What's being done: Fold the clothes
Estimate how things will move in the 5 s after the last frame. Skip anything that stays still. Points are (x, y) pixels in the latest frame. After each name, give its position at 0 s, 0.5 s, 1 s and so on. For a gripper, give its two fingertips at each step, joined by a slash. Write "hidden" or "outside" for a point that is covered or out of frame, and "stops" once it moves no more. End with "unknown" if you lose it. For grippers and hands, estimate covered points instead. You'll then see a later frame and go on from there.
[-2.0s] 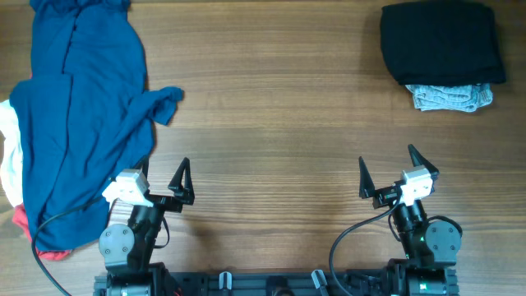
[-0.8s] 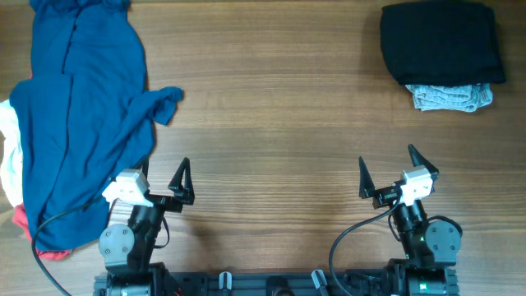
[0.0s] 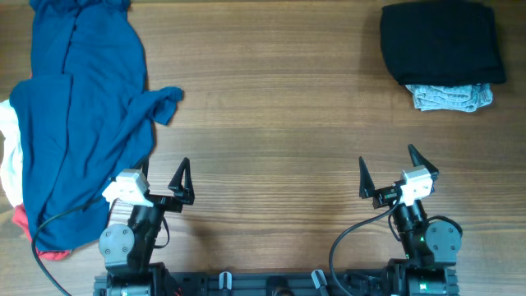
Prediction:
blue shirt: (82, 123) (82, 123) (82, 123) (82, 123) (82, 123) (82, 123) (82, 123) (82, 123) (82, 123) (112, 84) (181, 77)
robot's left gripper: (146, 157)/(184, 159) (147, 157)/(184, 159) (138, 138)/(179, 136) (140, 120)/(180, 115) (117, 128)/(155, 112) (124, 140)/(158, 123) (125, 144)/(155, 130) (137, 154)/(157, 146) (138, 147)/(138, 147) (136, 64)/(136, 64) outside
robot's right gripper: (362, 159)/(407, 146) (358, 160)/(402, 144) (353, 123)/(394, 100) (332, 91)/(355, 75) (315, 94)/(339, 82) (296, 100)/(324, 91) (297, 97)/(326, 91) stops

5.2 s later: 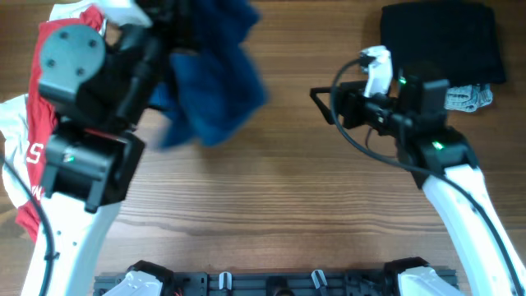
blue shirt: (209, 74) (278, 98) (254, 102) (247, 88) (240, 83) (227, 84) (170, 115) (124, 142) (215, 88) (241, 105) (239, 111)
robot's left gripper: outside (263, 27)/(263, 27) (220, 10)/(220, 10) outside outside outside (50, 42)/(50, 42) (85, 17)/(85, 17) outside (264, 58)/(264, 58) (254, 90)/(254, 90)
robot's right gripper: (315, 93)/(342, 87) (358, 99)/(389, 94) (325, 112)/(348, 106) (263, 134)/(285, 110) (230, 128)/(240, 117) (295, 87)/(295, 87) (395, 97)/(395, 97) (327, 86)/(344, 75) (330, 74)/(355, 61) (349, 70)/(376, 61) (338, 78)/(363, 73)

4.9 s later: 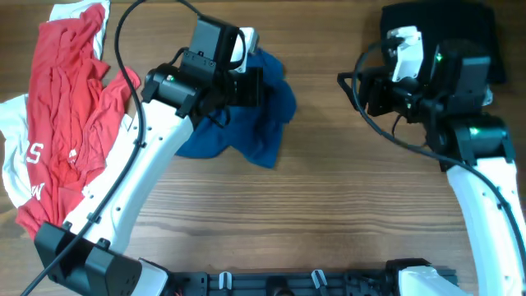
blue shirt: (239, 112) (240, 109) (247, 110) (248, 110) (248, 110) (251, 110) (258, 107) (263, 112) (263, 112) (266, 111) (279, 110)
robot's left gripper: (261, 86)/(261, 86) (297, 68)/(299, 69) (282, 61)/(325, 70) (158, 100)/(200, 86) (158, 121)/(197, 106) (158, 119)/(197, 105) (160, 121)/(198, 108) (181, 139)/(217, 135) (203, 148)/(230, 149) (202, 121)/(202, 121) (191, 59)/(191, 59)
robot's right gripper: (340, 77)/(365, 72) (339, 72)/(363, 67) (370, 67)/(398, 66) (303, 115)/(330, 111) (272, 143)/(299, 135) (290, 139)/(291, 138) (376, 82)/(377, 82) (342, 92)/(367, 92) (339, 92)/(365, 92) (337, 97)/(362, 98) (302, 116)/(326, 110)

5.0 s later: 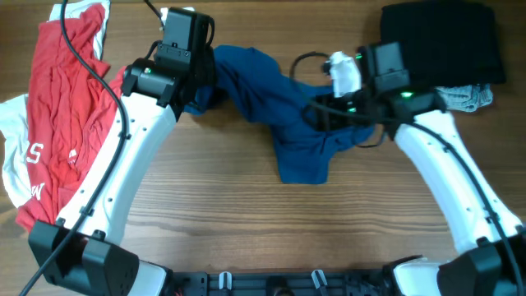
blue shirt: (279, 110) (273, 113) (266, 115) (254, 108) (249, 105) (258, 118) (271, 118) stops
robot's left gripper: (191, 59)/(191, 59) (178, 51)/(178, 51) (167, 49)/(169, 49) (126, 46)/(126, 46) (84, 71)/(84, 71) (129, 77)/(129, 77) (185, 76)/(185, 76) (169, 80)/(202, 79) (163, 106)/(185, 107) (178, 102)/(194, 105) (181, 101)/(192, 104)
robot's right gripper: (302, 116)/(326, 110) (275, 131)/(299, 123) (289, 139)/(294, 139) (356, 82)/(357, 82) (397, 96)/(398, 96) (380, 93)/(381, 93) (366, 84)/(367, 84) (366, 83)/(386, 89) (367, 87)/(387, 93) stops

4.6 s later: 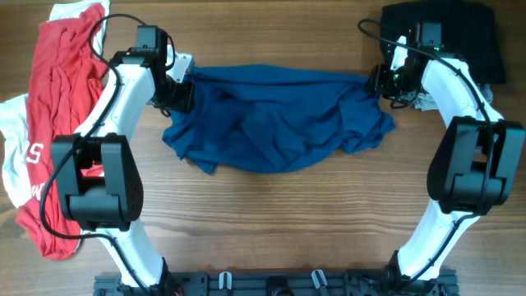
blue shirt: (275, 118) (275, 118) (275, 118) (274, 118) (269, 115) (259, 111) (255, 111) (254, 99) (254, 84) (253, 69) (266, 47)
robot's left gripper: (179, 102)/(193, 105) (181, 102)/(192, 104) (185, 102)/(191, 104) (191, 109)/(193, 109) (166, 89)/(166, 89) (148, 58)/(148, 58) (140, 57)/(140, 57) (139, 57)/(139, 57) (133, 57)/(133, 57) (74, 16)/(74, 16) (14, 27)/(14, 27)
robot's right gripper: (366, 89)/(387, 95) (366, 90)/(387, 95) (366, 90)/(387, 96) (366, 91)/(387, 97) (361, 88)/(377, 91) (279, 86)/(301, 78) (237, 123)/(262, 111) (257, 123)/(263, 120) (357, 56)/(358, 56) (441, 5)/(443, 5) (495, 15)/(497, 15)

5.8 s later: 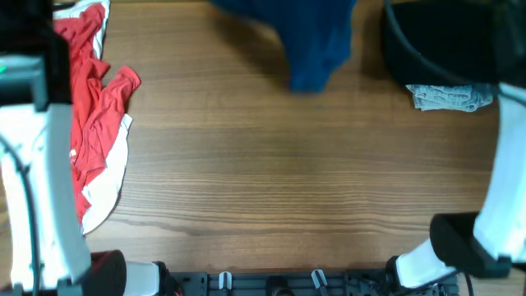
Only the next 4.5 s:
blue shirt: (292, 8) (273, 51) (281, 72) (271, 104) (263, 129) (261, 136) (261, 141) stops
robot's left gripper: outside (112, 33)/(112, 33) (123, 84)/(123, 84) (129, 133)/(129, 133) (170, 175)/(170, 175) (173, 193)/(173, 193) (167, 204)/(182, 194) (154, 160)/(189, 143) (147, 146)/(182, 132) (147, 146)/(181, 132)
robot's right gripper: outside outside (397, 34)/(398, 34) (395, 133)/(396, 133) (371, 200)/(372, 201) (363, 207)/(374, 212) (357, 182)/(379, 194) (358, 152)/(383, 162) (381, 117)/(398, 125) (367, 118)/(378, 125)

